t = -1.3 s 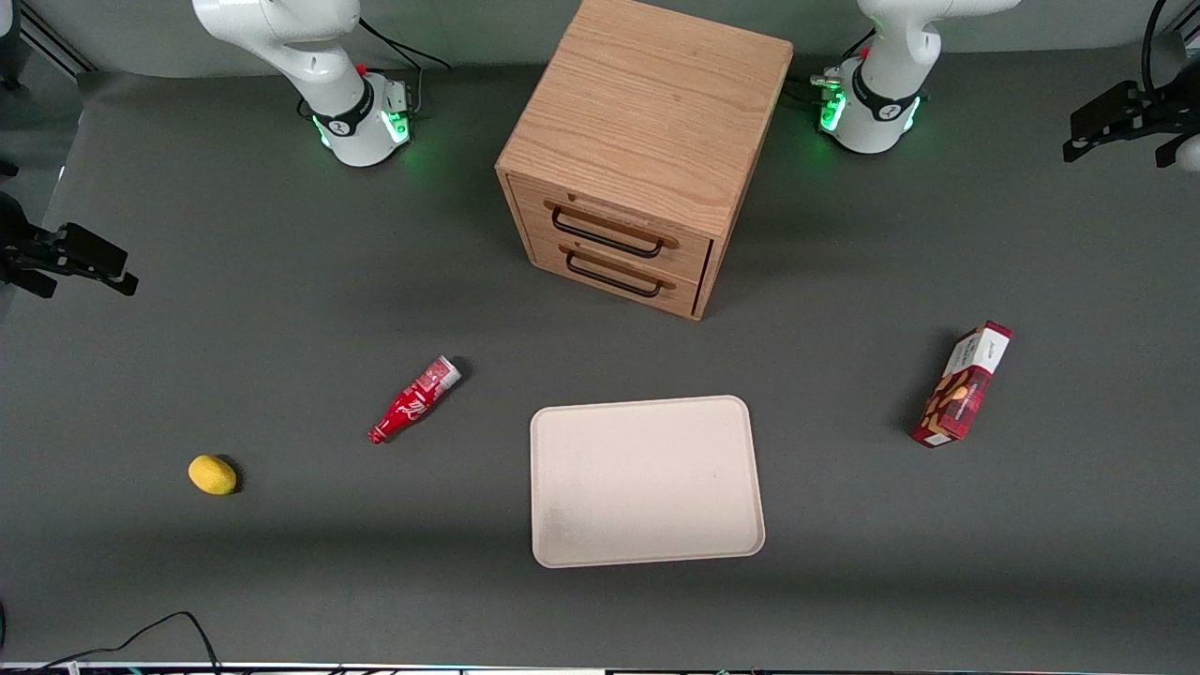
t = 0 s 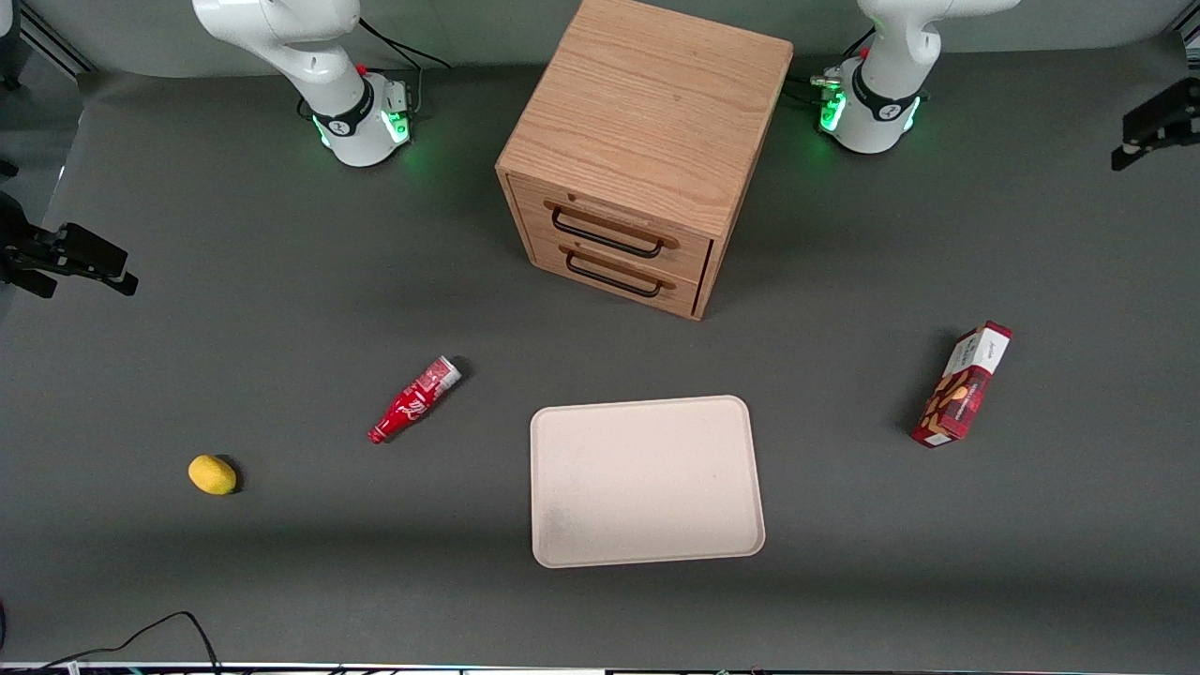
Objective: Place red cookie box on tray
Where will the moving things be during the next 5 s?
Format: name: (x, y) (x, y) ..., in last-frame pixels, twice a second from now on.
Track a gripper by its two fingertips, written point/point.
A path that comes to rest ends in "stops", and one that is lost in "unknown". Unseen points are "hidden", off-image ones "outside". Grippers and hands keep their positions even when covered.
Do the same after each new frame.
red cookie box: (962, 384) (962, 384) (962, 384) (962, 384) (963, 386) (976, 370) (991, 348) (1007, 326) (946, 357) (860, 405) (774, 453)
gripper: (1110, 165)/outside (1073, 276)/(1140, 312) (988, 354)/(1039, 387) (955, 368)/(1003, 397) (947, 382)/(974, 397) (956, 386)/(968, 393) (998, 381)/(1012, 389) (1027, 333)/(1045, 337) (881, 351)/(900, 351) (788, 438)/(804, 437) (743, 466)/(758, 465)

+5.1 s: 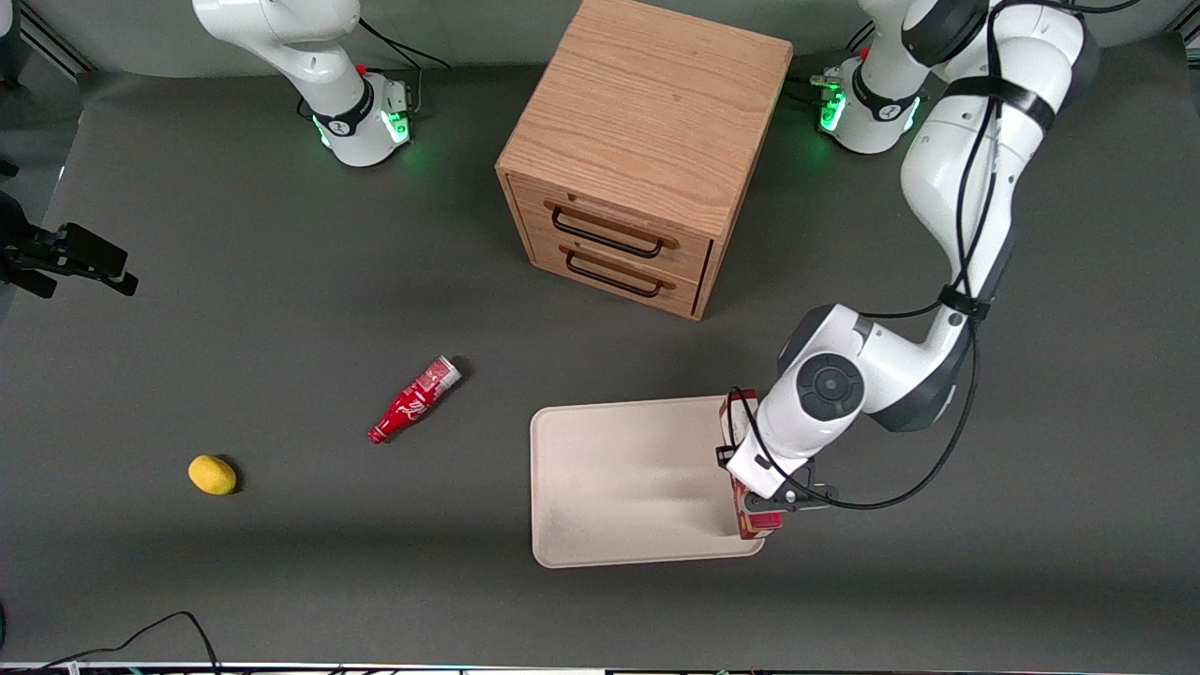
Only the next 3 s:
gripper: (741, 468)/(755, 467) (735, 470)/(752, 469) (719, 473)/(772, 466) (744, 442)/(804, 431) (953, 318)/(1031, 313) (1067, 186)/(1151, 190) (1058, 165)/(1142, 170)

